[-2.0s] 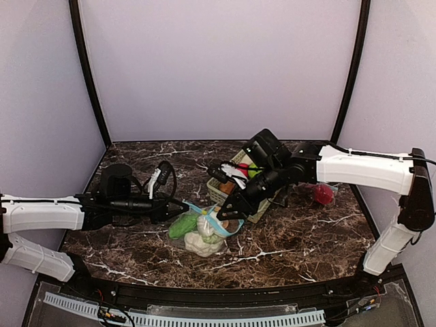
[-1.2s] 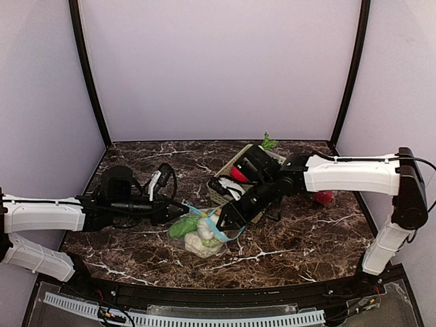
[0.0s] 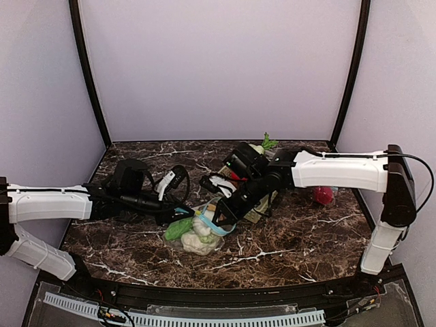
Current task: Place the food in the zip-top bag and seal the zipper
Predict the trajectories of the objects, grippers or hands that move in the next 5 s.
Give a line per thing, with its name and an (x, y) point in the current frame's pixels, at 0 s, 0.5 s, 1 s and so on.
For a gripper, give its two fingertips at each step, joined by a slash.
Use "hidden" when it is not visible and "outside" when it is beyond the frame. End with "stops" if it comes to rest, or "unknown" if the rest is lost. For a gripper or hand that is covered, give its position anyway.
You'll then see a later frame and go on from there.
right gripper: (213, 221)/(217, 225) (211, 219)/(217, 224) (216, 208)/(220, 212) (207, 208)/(210, 211) (199, 212)/(202, 215) (197, 213)/(201, 216) (195, 211)/(199, 214) (194, 205)/(197, 209) (198, 207)/(201, 211) (209, 213)/(213, 217) (212, 214)/(216, 218)

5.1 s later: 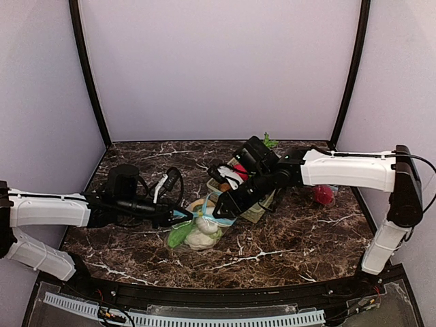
clear zip-top bag of food with blue zipper: (200, 223) (198, 223) (202, 225) (202, 225) (200, 225) (197, 225) (198, 229) (199, 233) (198, 233) (199, 231) (200, 226)
white garlic bulb: (207, 222) (205, 219) (217, 207) (220, 187) (234, 183) (253, 191) hidden hidden hidden hidden hidden
left gripper: (193, 215)/(192, 218) (190, 215)/(189, 217) (183, 214)/(182, 217) (186, 213)/(185, 216) (188, 212)/(187, 215) (189, 213)/(188, 215) (192, 215)/(190, 217) (194, 217)/(193, 219) (194, 216)/(192, 219) (193, 214)/(191, 217) (188, 209)/(187, 211)
right gripper: (213, 215)/(217, 218) (208, 211)/(212, 214) (222, 201)/(225, 205) (225, 182)/(228, 186) (234, 170)/(237, 175) (244, 167)/(248, 172) (223, 190)/(227, 195) (201, 215)/(204, 218) (198, 216)/(202, 219) (197, 215)/(200, 218) (196, 209)/(198, 213)

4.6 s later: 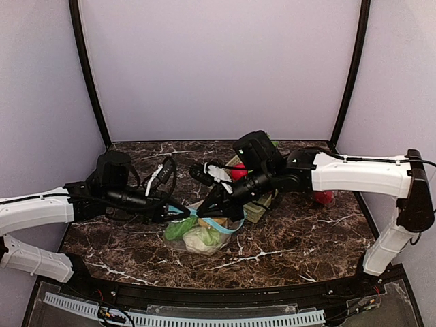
clear zip-top bag of food with blue zipper: (200, 228) (200, 225) (202, 229) (209, 241) (208, 244) (209, 238) (210, 236) (209, 236) (207, 233) (208, 230) (209, 235)
left gripper: (191, 213)/(189, 215) (187, 207)/(186, 210) (191, 211)/(190, 214) (204, 225)/(202, 227) (209, 229)/(207, 232) (210, 224)/(208, 227) (211, 222)/(209, 225) (211, 221)/(210, 224) (208, 217)/(206, 220) (206, 216)/(205, 219) (209, 222)/(208, 225)
right gripper: (196, 213)/(199, 217) (196, 208)/(198, 211) (199, 212)/(201, 215) (207, 223)/(209, 226) (209, 229)/(213, 233) (222, 221)/(226, 226) (225, 218)/(230, 223) (219, 218)/(225, 223) (216, 215)/(224, 221) (218, 213)/(225, 217) (227, 218)/(232, 223)

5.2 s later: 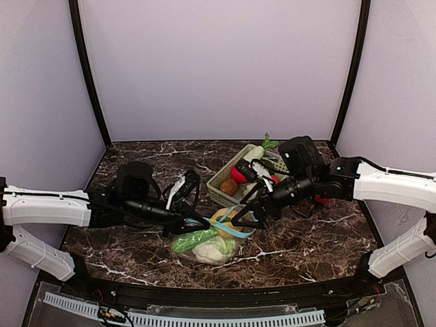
clear zip-top bag of food with blue zipper: (209, 237) (205, 240) (202, 243) (204, 243) (206, 242) (205, 245) (203, 244) (202, 244) (200, 240) (203, 238) (205, 241)
right gripper: (231, 221)/(234, 225) (226, 233)/(230, 237) (227, 228)/(231, 232) (224, 229)/(228, 233) (221, 229)/(224, 233) (215, 226)/(218, 229) (217, 227)/(220, 230) (218, 227)/(220, 231) (215, 232)/(219, 237) (219, 227)/(222, 231) (214, 227)/(217, 230)

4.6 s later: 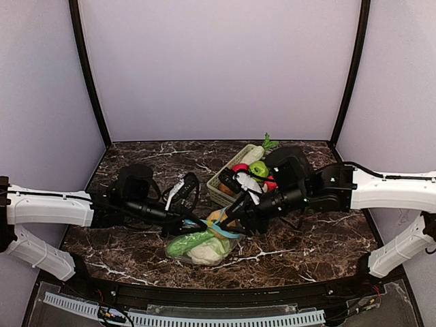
clear zip-top bag of food with blue zipper: (204, 238) (205, 242) (206, 244) (202, 242) (199, 239) (197, 237) (198, 237) (204, 242) (215, 251) (221, 254) (223, 254)
left gripper: (208, 227)/(206, 230) (207, 229)/(205, 232) (206, 231)/(204, 234) (204, 228)/(202, 230) (200, 221)/(198, 224) (197, 218)/(196, 220) (197, 217)/(196, 220) (203, 221)/(201, 224) (214, 231)/(212, 233) (220, 235)/(218, 238) (221, 236)/(219, 238)
right gripper: (220, 225)/(223, 229) (213, 227)/(216, 231) (206, 229)/(208, 232) (205, 225)/(207, 228) (205, 220)/(208, 223) (206, 217)/(208, 221) (207, 217)/(210, 220) (211, 222)/(214, 225) (218, 232)/(221, 236) (221, 237)/(225, 240) (223, 236)/(226, 239)

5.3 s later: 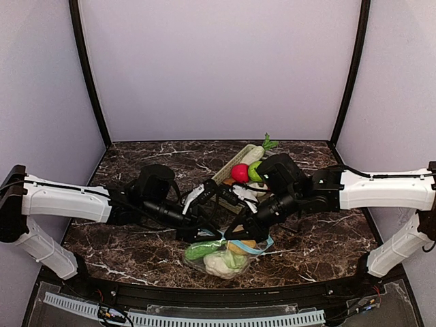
clear zip-top bag of food with blue zipper: (224, 253) (219, 247) (215, 241) (209, 235) (204, 230) (205, 237) (205, 239) (207, 244) (209, 247) stops
left gripper: (222, 236)/(220, 238) (217, 228)/(215, 231) (212, 221)/(211, 224) (208, 224)/(207, 226) (204, 227)/(202, 230) (203, 228)/(201, 231) (200, 223)/(204, 233) (210, 224)/(210, 231) (215, 228)/(213, 231) (212, 230)/(210, 233) (211, 215)/(210, 217)
right gripper: (223, 236)/(227, 239) (222, 228)/(225, 232) (221, 221)/(224, 225) (223, 223)/(226, 226) (225, 225)/(229, 228) (227, 224)/(231, 228) (224, 226)/(229, 229) (223, 221)/(228, 224) (230, 221)/(233, 224) (236, 227)/(239, 231) (225, 221)/(228, 224)

